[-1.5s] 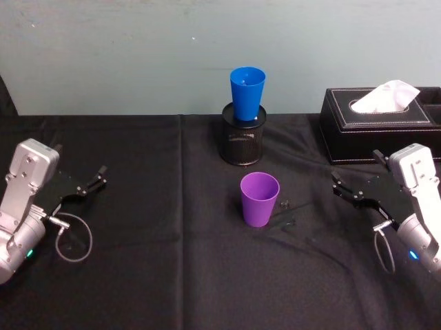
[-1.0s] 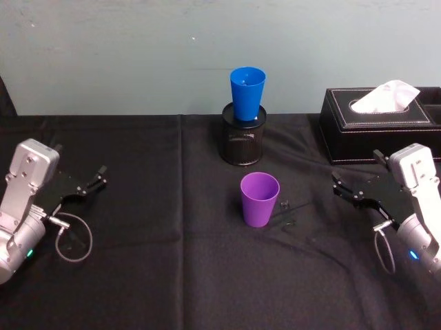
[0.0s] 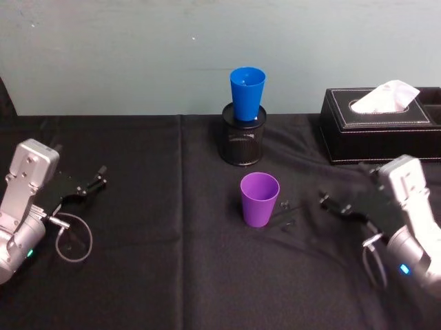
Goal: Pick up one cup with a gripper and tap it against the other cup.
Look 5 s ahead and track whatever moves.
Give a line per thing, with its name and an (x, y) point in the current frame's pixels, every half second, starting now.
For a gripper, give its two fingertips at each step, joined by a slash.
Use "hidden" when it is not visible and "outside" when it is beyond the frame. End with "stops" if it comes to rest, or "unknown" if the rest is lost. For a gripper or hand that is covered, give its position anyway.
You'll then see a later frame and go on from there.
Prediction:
purple cup: (259, 199) (259, 199) (259, 199) (259, 191) (264, 172) (272, 153) stops
robot's right gripper: (325, 186)/(363, 164) (265, 213)/(300, 190) (239, 200)/(273, 179) (236, 193)/(262, 177) (244, 159)/(271, 144) (250, 144)/(278, 132) stops

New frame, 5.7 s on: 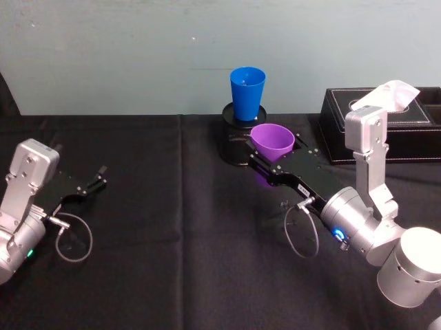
purple cup: (271, 154) (271, 154) (271, 154) (268, 151) (263, 139) (258, 124) (256, 120) (255, 116) stops
robot's right gripper: (249, 145)/(277, 132) (249, 145)/(277, 132) (249, 145)/(277, 132) (249, 145)/(277, 132) (240, 128)/(267, 117) (238, 113)/(264, 105) (238, 108)/(265, 100) (235, 103)/(262, 95) stops

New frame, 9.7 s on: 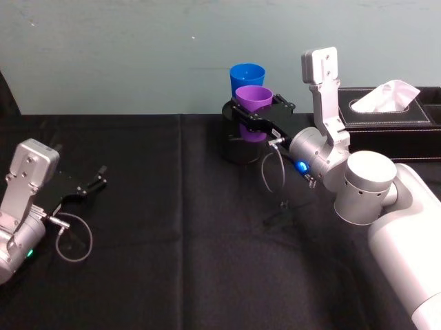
purple cup: (254, 113) (254, 113) (254, 113) (255, 119) (259, 130) (262, 141) (264, 173) (261, 191) (263, 197) stops
robot's right gripper: (234, 102)/(261, 94) (234, 102)/(261, 94) (234, 102)/(261, 94) (234, 102)/(261, 94) (234, 102)/(261, 94) (238, 129)/(266, 119) (244, 167)/(273, 155) (239, 185)/(268, 174) (236, 180)/(274, 166) (265, 158)/(306, 146) (315, 156)/(358, 144)

